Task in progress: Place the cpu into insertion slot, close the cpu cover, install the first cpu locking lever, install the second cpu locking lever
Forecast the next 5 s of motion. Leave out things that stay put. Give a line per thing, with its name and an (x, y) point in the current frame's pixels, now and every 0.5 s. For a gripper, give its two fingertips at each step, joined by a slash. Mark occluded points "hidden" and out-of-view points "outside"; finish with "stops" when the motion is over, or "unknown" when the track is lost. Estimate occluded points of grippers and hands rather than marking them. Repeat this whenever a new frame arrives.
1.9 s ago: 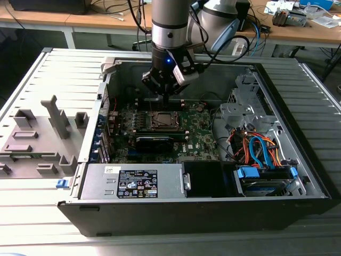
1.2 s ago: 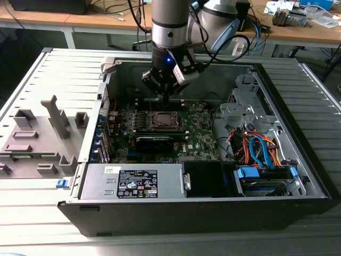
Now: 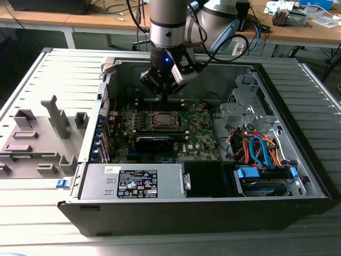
gripper: (165, 104)/(164, 104) (164, 104)/(164, 104) (164, 104)/(163, 104) (163, 104)/(162, 104) (162, 104)/(162, 104) (162, 104)/(161, 104) (161, 104)/(161, 104) (160, 104)/(160, 104) (160, 104)/(159, 104) stops

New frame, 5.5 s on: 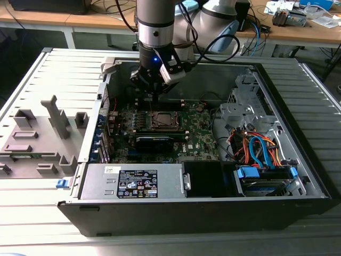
gripper: (156, 104)/(155, 104) (155, 104)/(155, 104) (154, 104)/(154, 104) (153, 104)/(153, 104) (152, 104)/(152, 104) (152, 104)/(151, 104) (150, 104)/(150, 104) (150, 104)/(149, 104) (148, 103)/(148, 103) stops

